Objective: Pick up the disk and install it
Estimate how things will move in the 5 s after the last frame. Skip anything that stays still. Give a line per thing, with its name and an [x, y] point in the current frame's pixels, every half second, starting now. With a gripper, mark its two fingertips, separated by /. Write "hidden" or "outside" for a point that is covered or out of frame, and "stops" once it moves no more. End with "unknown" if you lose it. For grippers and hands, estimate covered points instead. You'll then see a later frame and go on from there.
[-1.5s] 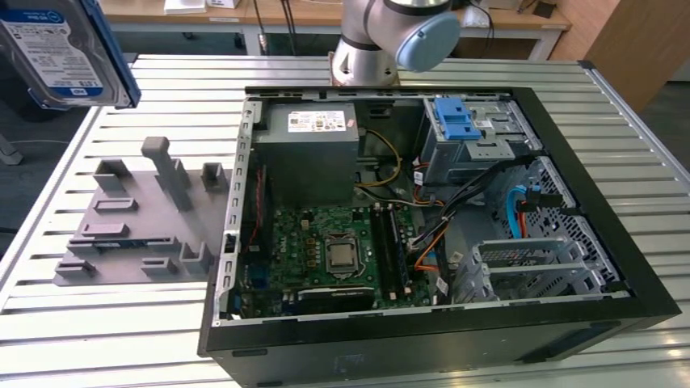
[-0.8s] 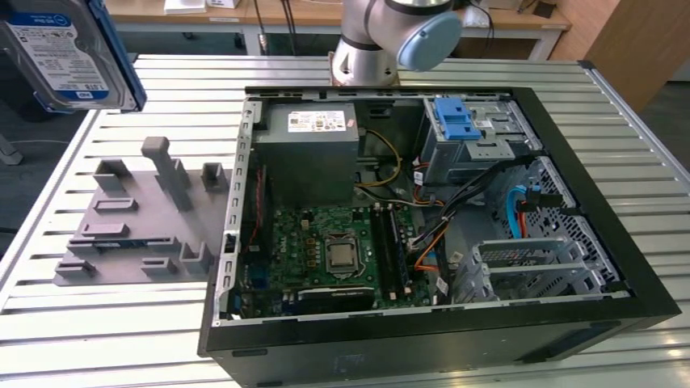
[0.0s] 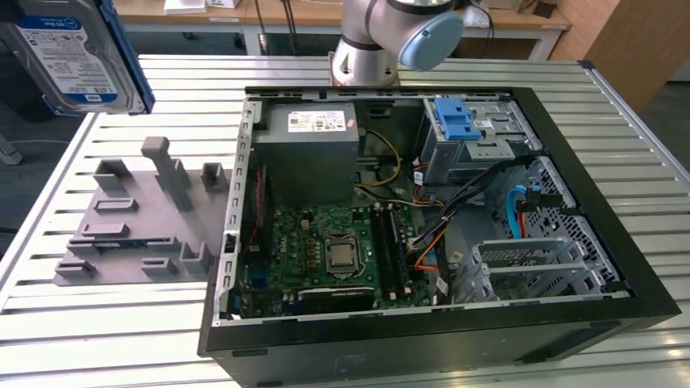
hard disk in blue caddy: [71, 50] [77, 51] [83, 53] [89, 55] [96, 57] [102, 58] [108, 60] [115, 61] [122, 63] [128, 64] [135, 66]
gripper: [30, 9]/[16, 23] [36, 11]/[23, 25] [43, 13]/[29, 27] [50, 14]/[37, 29] [57, 16]/[43, 30] [63, 18]/[50, 32] [70, 19]/[57, 34] [76, 21]/[64, 36] [83, 22]/[71, 37] [91, 23]/[79, 38] [97, 24]/[86, 39]

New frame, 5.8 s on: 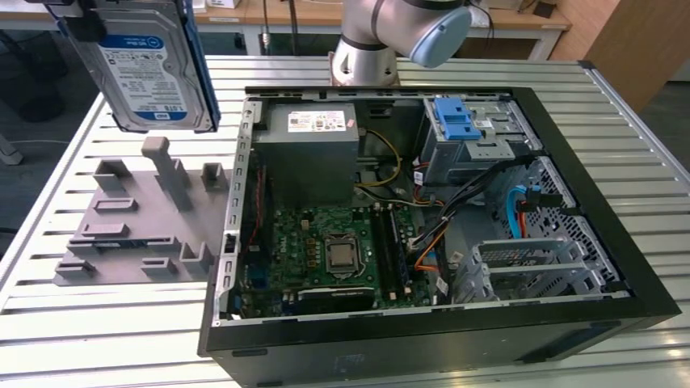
hard disk in blue caddy: [146, 68] [151, 69] [157, 70] [164, 72] [170, 73] [178, 75] [184, 76] [191, 78] [199, 79] [206, 81] [215, 83]
gripper: [109, 27]/[98, 42] [115, 28]/[105, 43] [122, 30]/[111, 45] [129, 31]/[119, 47] [136, 33]/[126, 49] [143, 34]/[134, 50] [150, 36]/[141, 52] [158, 38]/[149, 54] [165, 40]/[157, 56] [173, 41]/[165, 58] [181, 43]/[174, 60]

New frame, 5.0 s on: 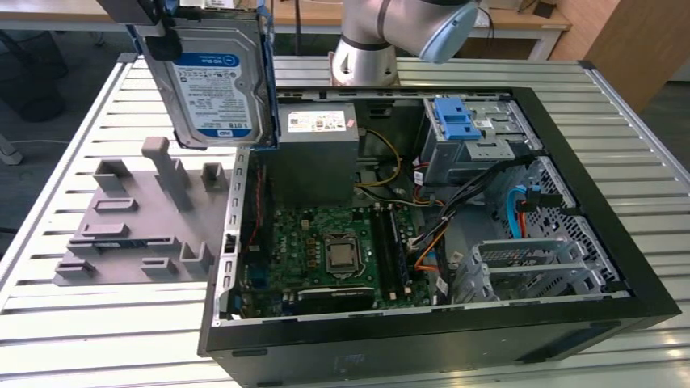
hard disk in blue caddy: [215, 83] [223, 84] [231, 85] [239, 86] [246, 87] [254, 87] [263, 87] [273, 87] [284, 86] [294, 86] [304, 86]
gripper: [181, 43]/[174, 60] [190, 45]/[183, 61] [199, 46]/[192, 63] [207, 47]/[201, 64] [215, 48]/[209, 65] [223, 49]/[217, 66] [231, 49]/[226, 66] [241, 49]/[236, 66] [253, 49]/[249, 66] [267, 49]/[264, 66] [278, 50]/[275, 66]

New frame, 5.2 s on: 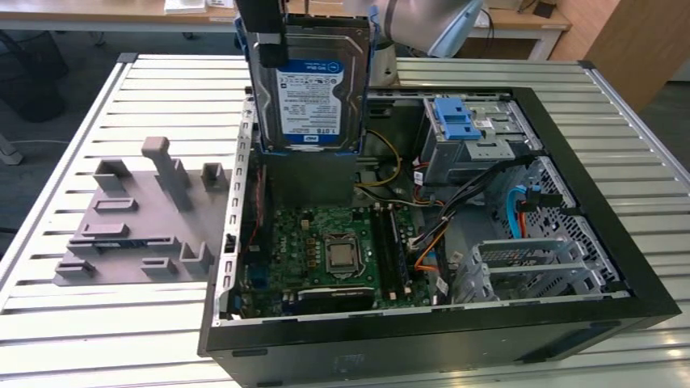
hard disk in blue caddy: [308, 86] [314, 85] [322, 85] [333, 85] [344, 87] [353, 87] [358, 89] [363, 90] stops
gripper: [281, 50]/[279, 66] [285, 49]/[284, 66] [291, 50]/[289, 66] [305, 50]/[305, 67] [318, 50]/[318, 67] [324, 51]/[325, 68] [329, 53]/[330, 70] [335, 54]/[337, 71] stops

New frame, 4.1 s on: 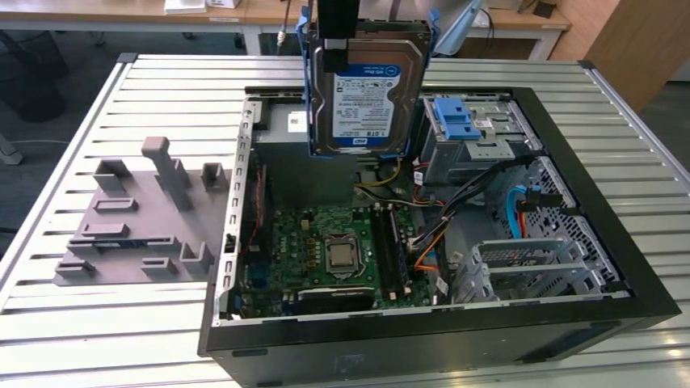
hard disk in blue caddy: [365, 91] [366, 92] [367, 93] [367, 94] [368, 95] [371, 96] [375, 96] [377, 97] [377, 97] [381, 97] [386, 97]
gripper: [336, 54]/[337, 71] [336, 54]/[337, 71] [336, 55]/[337, 72] [336, 57]/[338, 75] [337, 59]/[339, 77] [343, 60]/[345, 78] [346, 60]/[348, 78] [346, 60]/[348, 78] [347, 60]/[349, 78] [351, 60]/[353, 78] [356, 60]/[358, 78]

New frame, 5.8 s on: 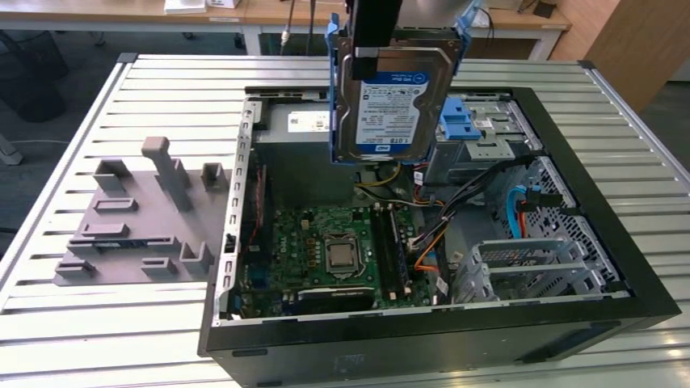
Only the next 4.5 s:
hard disk in blue caddy: [392, 97] [397, 97] [401, 98] [406, 101] [408, 106] [410, 111] [413, 114] [417, 118] [424, 119] [429, 120]
gripper: [362, 60]/[365, 78] [366, 60]/[369, 78] [370, 60]/[374, 78] [374, 64]/[378, 82] [377, 69]/[380, 88] [378, 74]/[382, 93] [380, 78]/[384, 97] [383, 79]/[387, 99] [391, 80]/[395, 100] [398, 81]/[403, 100]

